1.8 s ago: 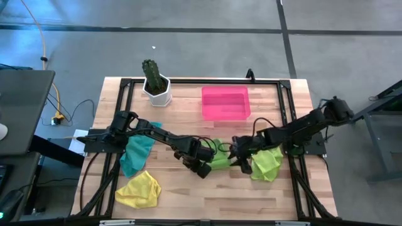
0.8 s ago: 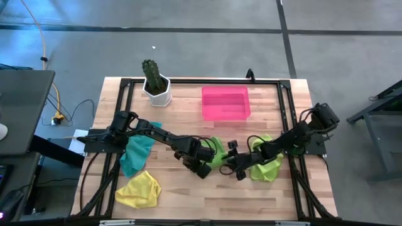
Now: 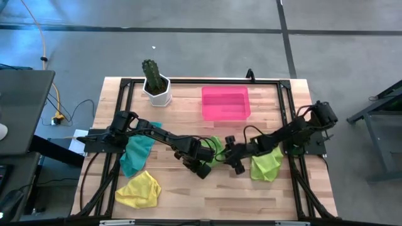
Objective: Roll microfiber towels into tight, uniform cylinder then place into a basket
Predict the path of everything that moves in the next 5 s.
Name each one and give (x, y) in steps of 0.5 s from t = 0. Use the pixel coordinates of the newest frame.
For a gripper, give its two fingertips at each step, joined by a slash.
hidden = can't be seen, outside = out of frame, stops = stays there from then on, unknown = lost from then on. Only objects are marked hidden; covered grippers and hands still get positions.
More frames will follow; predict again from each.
robot's left gripper: (193, 171)/(194, 172) (197, 172)/(198, 173) (190, 167)/(191, 171) (181, 160)/(182, 165) (170, 160)/(171, 163) (165, 161)/(166, 164) (185, 161)/(187, 168) (194, 165)/(195, 172) (194, 162)/(195, 168) (191, 155)/(193, 161) (190, 157)/(191, 163)

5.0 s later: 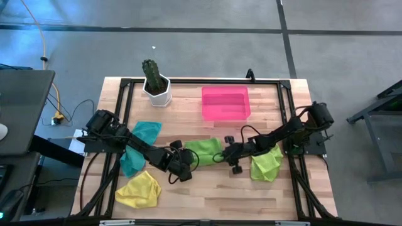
green microfiber towel: (204, 154) (204, 153) (204, 152) (204, 152) (204, 152) (203, 152) (203, 152) (203, 155) (206, 167) (206, 161) (205, 156)
robot's left gripper: (190, 157)/(191, 163) (189, 158)/(191, 163) (189, 158)/(191, 164) (189, 158)/(191, 164) (189, 158)/(191, 164) (189, 158)/(191, 164) (190, 160)/(192, 166) (192, 163)/(194, 169) (193, 165)/(194, 171) (201, 173)/(201, 180) (201, 166)/(202, 172)
robot's right gripper: (221, 160)/(220, 156) (223, 170)/(219, 163) (217, 161)/(215, 155) (217, 162)/(216, 156) (217, 160)/(216, 152) (218, 158)/(216, 150) (219, 157)/(218, 151) (219, 158)/(219, 158) (223, 171)/(223, 170) (219, 165)/(219, 164) (219, 160)/(219, 160)

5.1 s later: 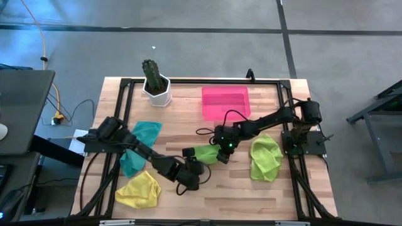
green microfiber towel: (205, 155) (205, 154) (206, 154) (207, 155) (207, 157) (208, 158) (208, 159) (208, 159) (207, 160) (208, 165) (208, 164)
robot's left gripper: (202, 163)/(202, 169) (199, 157)/(200, 164) (196, 157)/(197, 163) (195, 164)/(195, 170) (195, 169)/(197, 175) (196, 169)/(197, 175) (196, 169)/(198, 175) (196, 169)/(198, 175) (196, 169)/(198, 175) (200, 174)/(201, 180) (201, 176)/(202, 183)
robot's right gripper: (219, 160)/(219, 160) (219, 160)/(219, 160) (219, 160)/(219, 160) (222, 163)/(220, 159) (229, 169)/(225, 164) (225, 165)/(223, 159) (223, 171)/(220, 162) (221, 163)/(218, 155) (222, 161)/(220, 154) (225, 164)/(224, 163) (224, 164)/(224, 163)

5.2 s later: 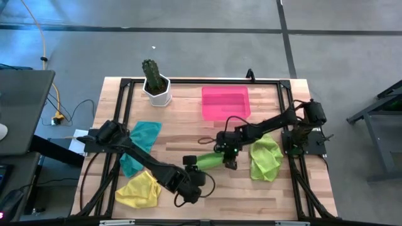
robot's left gripper: (201, 172)/(202, 179) (199, 165)/(200, 171) (197, 154)/(198, 160) (197, 158)/(198, 164) (196, 171)/(198, 176) (195, 173)/(198, 178) stops
robot's right gripper: (223, 162)/(223, 162) (223, 160)/(223, 159) (223, 160)/(223, 159) (224, 159)/(224, 157) (224, 162)/(221, 157) (223, 158)/(220, 153) (218, 161)/(215, 153) (223, 166)/(220, 157) (222, 167)/(218, 159) (222, 168)/(218, 160) (221, 166)/(220, 162)

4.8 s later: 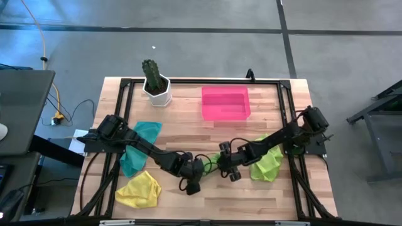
green microfiber towel: (209, 164) (207, 166) (208, 166) (210, 166) (210, 165) (212, 160) (220, 134) (224, 115) (223, 107) (222, 99) (222, 96)
robot's left gripper: (196, 175)/(197, 181) (195, 168)/(196, 174) (201, 168)/(202, 175) (208, 163)/(209, 171) (207, 163)/(208, 171) (207, 168)/(207, 170) (213, 151)/(213, 152) (224, 106)/(224, 107) (223, 95)/(223, 96) stops
robot's right gripper: (222, 168)/(220, 161) (221, 165)/(221, 165) (222, 167)/(222, 166) (222, 166)/(222, 166) (221, 166)/(221, 165) (224, 159)/(224, 155) (232, 157)/(230, 152) (230, 150)/(229, 144) (229, 135)/(228, 130) (230, 131)/(231, 126) (231, 131)/(231, 126)

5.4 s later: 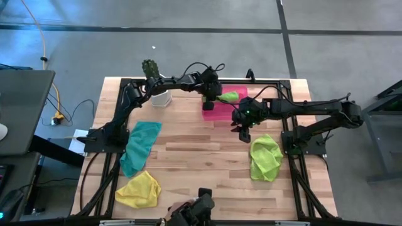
lime yellow microfiber towel: (266, 159) (266, 159) (266, 159) (266, 159) (266, 159) (263, 160) (257, 161) (252, 163) (237, 163) (226, 162) (226, 162)
robot's left gripper: (220, 98)/(220, 99) (219, 95)/(218, 99) (218, 91)/(218, 97) (222, 93)/(221, 99) (214, 120)/(212, 127) (207, 153)/(205, 160) (199, 170)/(198, 178) (197, 192)/(197, 201) (198, 195)/(198, 204) (205, 187)/(206, 196) (205, 187)/(206, 196)
robot's right gripper: (231, 131)/(231, 126) (231, 131)/(231, 126) (231, 131)/(232, 126) (243, 133)/(244, 128) (263, 146)/(264, 142) (263, 154)/(265, 150) (262, 165)/(264, 160) (248, 173)/(249, 168) (221, 176)/(221, 171) stops

